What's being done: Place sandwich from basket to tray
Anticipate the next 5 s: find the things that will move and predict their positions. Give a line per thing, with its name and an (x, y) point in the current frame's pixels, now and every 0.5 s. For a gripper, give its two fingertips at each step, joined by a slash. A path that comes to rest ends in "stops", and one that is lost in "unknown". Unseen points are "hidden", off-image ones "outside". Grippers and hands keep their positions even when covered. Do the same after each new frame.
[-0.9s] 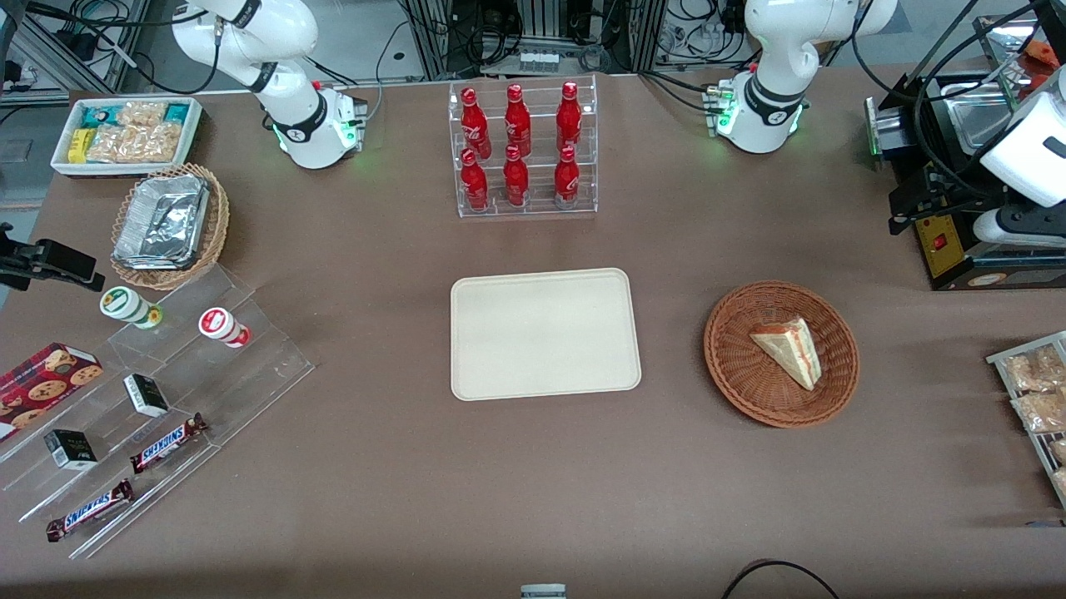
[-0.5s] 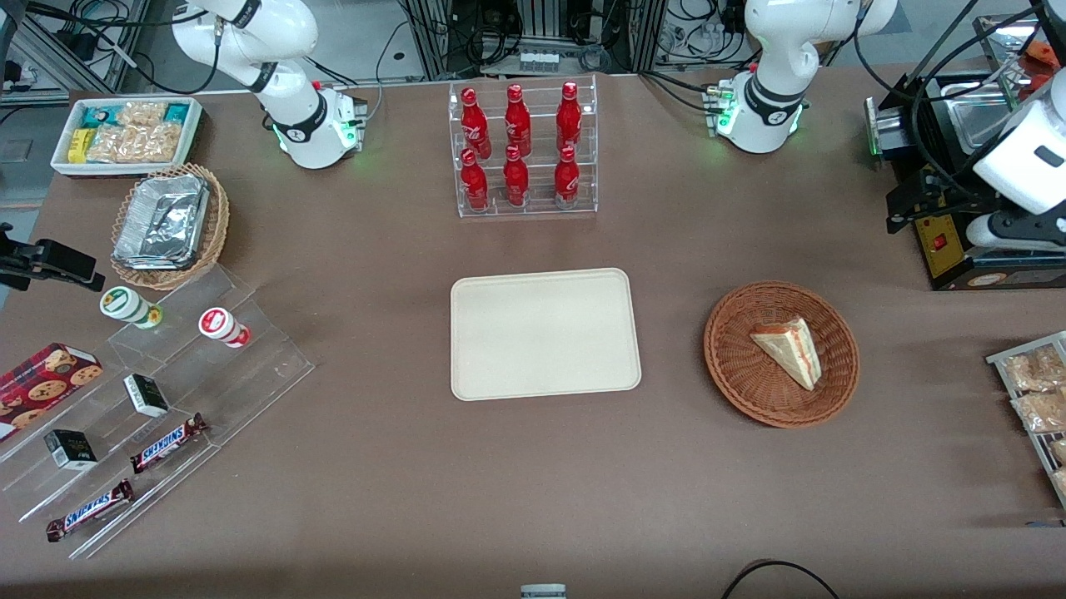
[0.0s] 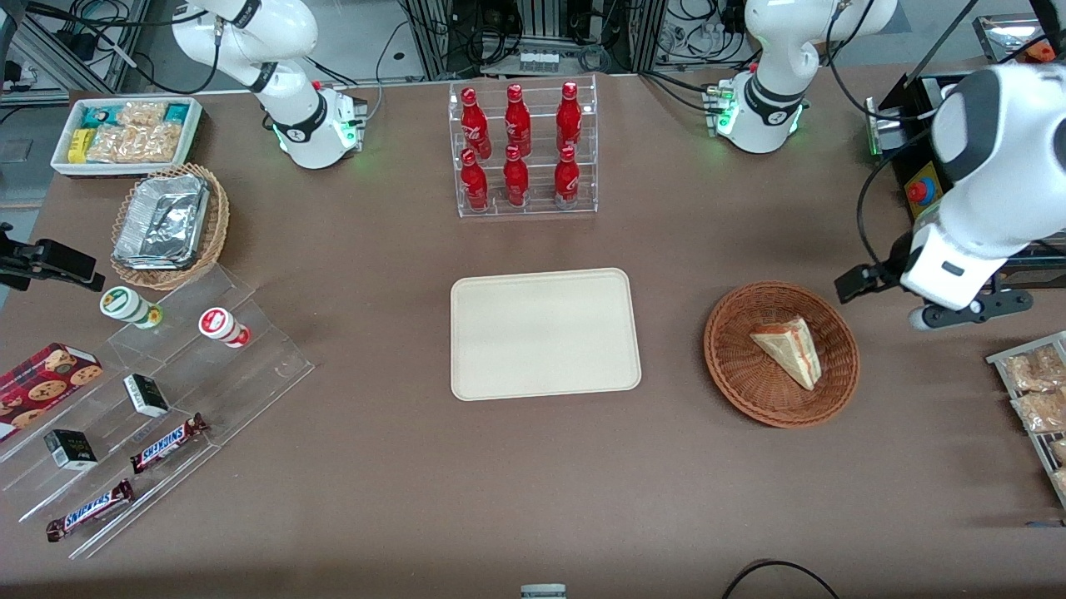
wedge sandwich: (789, 351) (789, 351) (789, 351) (789, 351) (784, 356) (781, 329) (628, 324) (551, 336) (547, 337) stops
gripper: (844, 298)/(901, 285) (812, 330)/(849, 303) (789, 342)/(820, 316) (775, 349)/(804, 326) (781, 349)/(794, 339) (775, 311)/(784, 306) (617, 291)/(627, 289) (547, 311)/(557, 310) (540, 324)/(549, 323) (529, 325)/(552, 324) (517, 328)/(567, 322)

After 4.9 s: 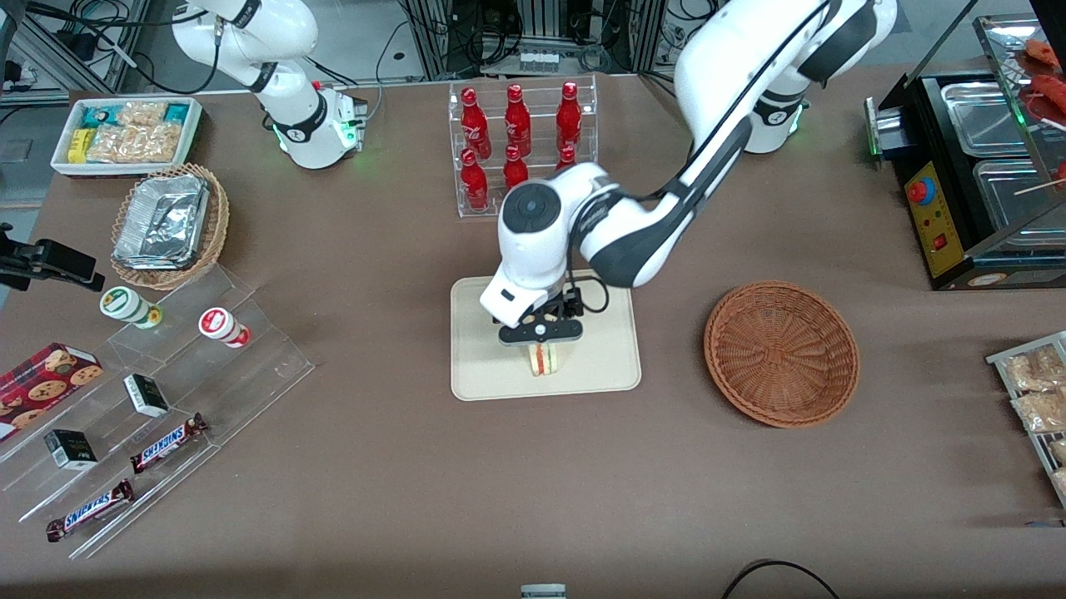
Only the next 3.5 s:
gripper: (514, 327)/(563, 322) (604, 338)/(661, 319) (724, 304)/(788, 286) (838, 279)/(910, 271) (892, 262)/(966, 257) (902, 249)/(975, 247) (903, 246)/(976, 248) (916, 223)/(993, 221)

